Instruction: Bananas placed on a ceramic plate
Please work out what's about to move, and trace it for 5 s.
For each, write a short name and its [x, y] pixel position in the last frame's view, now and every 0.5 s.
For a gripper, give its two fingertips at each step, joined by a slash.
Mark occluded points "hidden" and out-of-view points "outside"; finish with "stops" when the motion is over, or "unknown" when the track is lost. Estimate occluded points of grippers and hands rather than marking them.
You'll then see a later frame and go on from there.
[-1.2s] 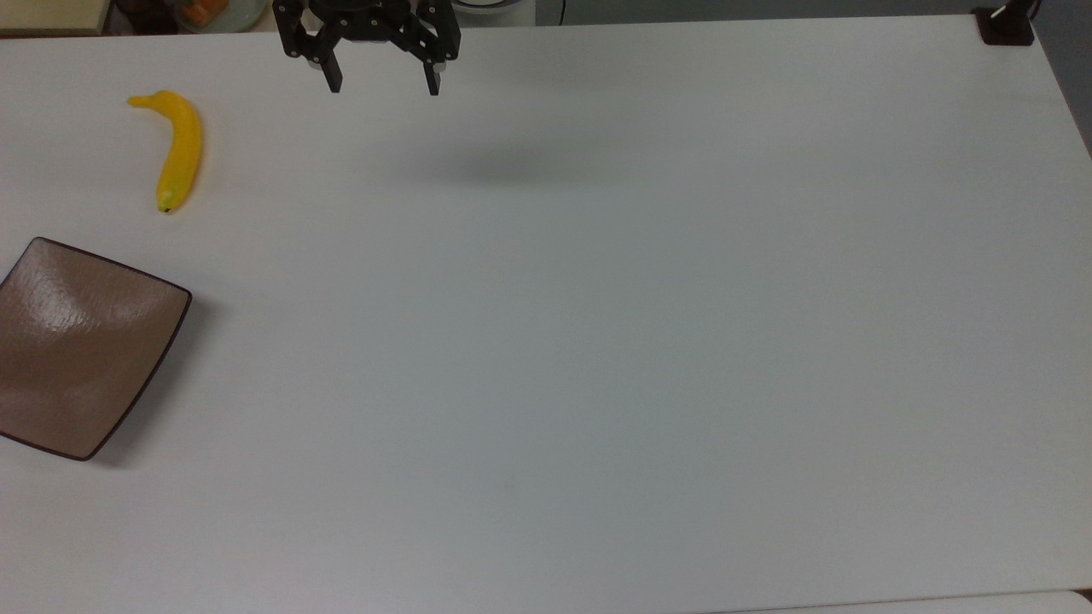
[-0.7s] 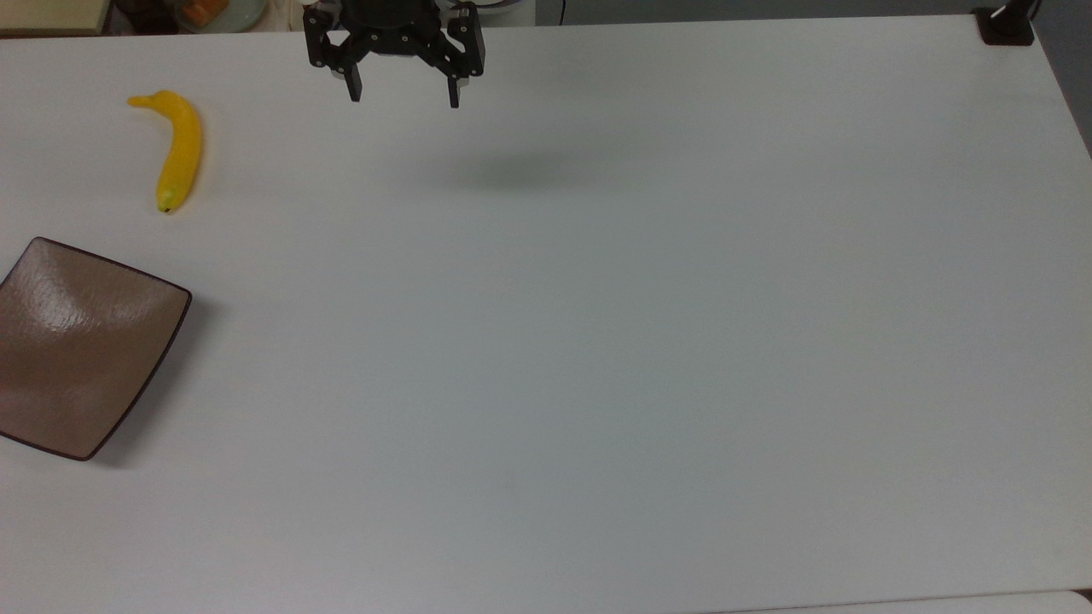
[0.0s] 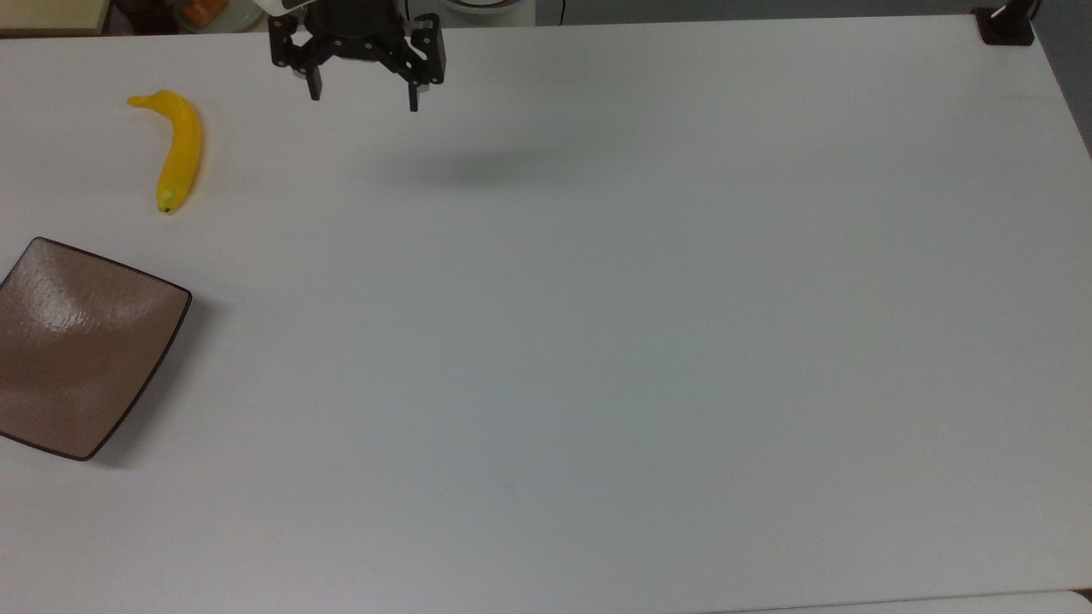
yellow banana: [179, 147] [179, 147] [179, 147] [179, 147] [179, 147] [179, 147] [175, 147] [153, 157] [120, 185] [67, 244] [42, 318]
gripper: [322, 97]/[411, 107] [220, 79]/[305, 93] [154, 94]/[229, 115] [143, 116]/[214, 131] [145, 124]/[213, 135] [154, 143]/[219, 154] [175, 150]/[197, 152] [156, 148]/[179, 151] [133, 180]/[156, 183] [75, 248]/[97, 252] [27, 280]/[73, 295]

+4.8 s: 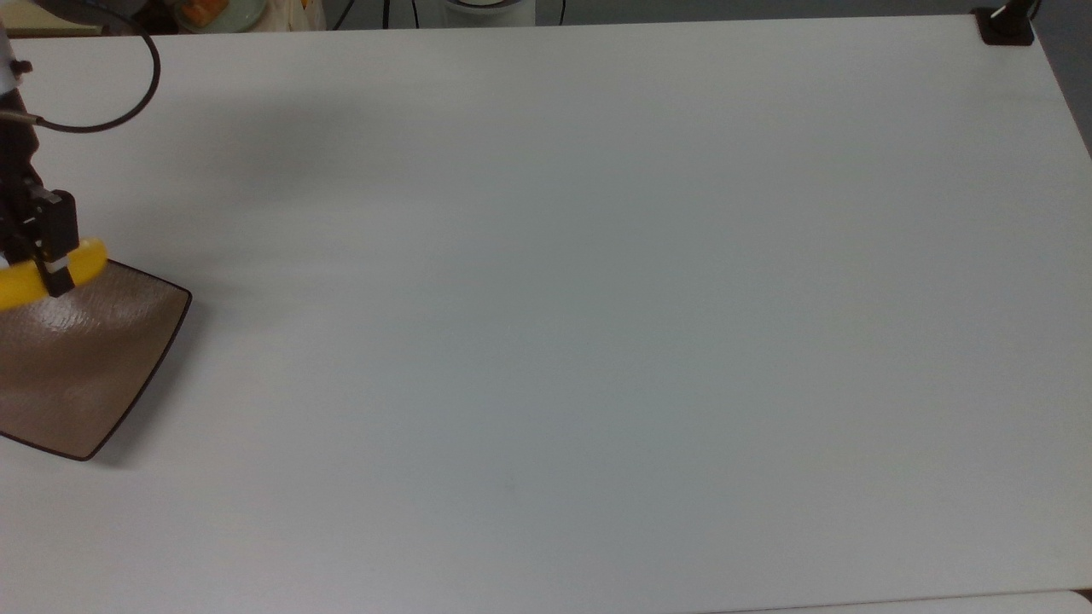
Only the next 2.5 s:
yellow banana: [32, 280] [54, 365] [63, 361] [58, 348] stops
gripper: [33, 281]/[59, 289] [22, 274]/[84, 293] [27, 276]/[91, 294] [113, 174]/[194, 184] [243, 125]/[332, 133] [355, 90]/[444, 91]

